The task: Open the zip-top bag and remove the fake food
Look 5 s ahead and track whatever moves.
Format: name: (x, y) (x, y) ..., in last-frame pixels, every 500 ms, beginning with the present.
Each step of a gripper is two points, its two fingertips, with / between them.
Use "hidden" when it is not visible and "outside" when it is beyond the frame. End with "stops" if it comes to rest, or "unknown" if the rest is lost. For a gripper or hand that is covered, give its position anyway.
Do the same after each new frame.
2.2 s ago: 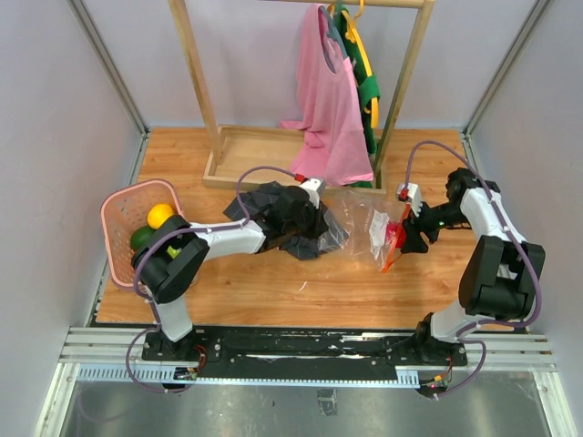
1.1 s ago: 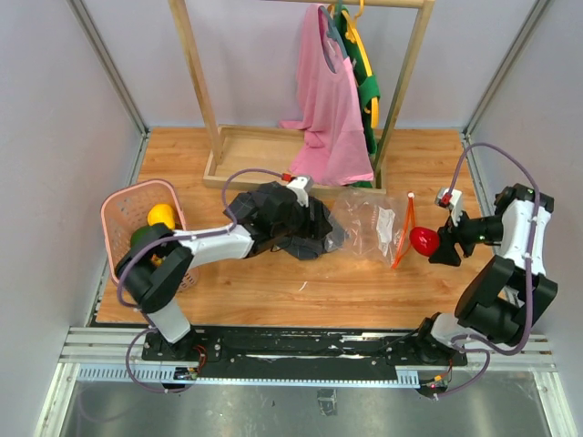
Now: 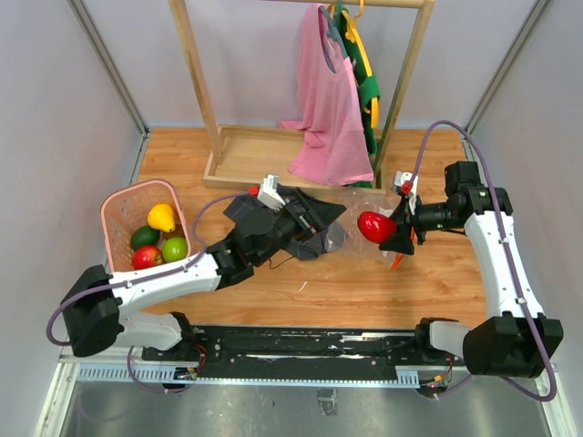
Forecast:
red fake mango: (377, 228) (370, 228) (366, 230) (354, 233) (328, 232) (275, 209) hidden hidden hidden hidden (157, 233)
robot's left gripper: (326, 217)/(343, 206) (344, 224)/(366, 210) (357, 225)/(370, 216) (353, 228)/(367, 220) (319, 224)/(335, 223) (250, 192)/(272, 194) (168, 181)/(193, 179) (133, 209)/(156, 204) (136, 221)/(161, 216) (136, 217)/(171, 205) (158, 203)/(192, 194)
robot's right gripper: (380, 245)/(384, 226) (373, 246)/(377, 226) (365, 246)/(369, 227) (362, 251)/(369, 224) (366, 258)/(371, 226) (371, 259)/(377, 228) (371, 258)/(378, 227) (373, 257)/(381, 227) (376, 255)/(385, 227) (384, 253)/(397, 226) (400, 243)/(418, 220)

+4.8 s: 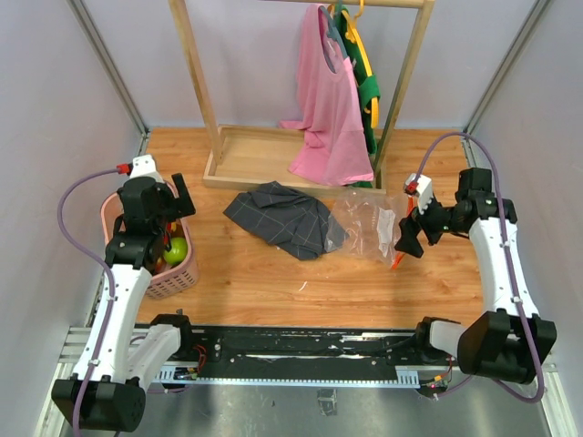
robot's left gripper: (150, 205)/(185, 196) (170, 195)/(202, 189) (189, 186)/(217, 184) (174, 137)/(205, 142) (162, 115)/(196, 125) (165, 118)/(198, 129) (167, 121)/(200, 132) (171, 125)/(203, 135) stops
robot's right gripper: (395, 247)/(412, 223) (404, 239)/(424, 217) (426, 203)/(457, 180) (432, 150)/(471, 127) (443, 132)/(491, 107) (445, 136)/(494, 108) (444, 138)/(492, 113) stops

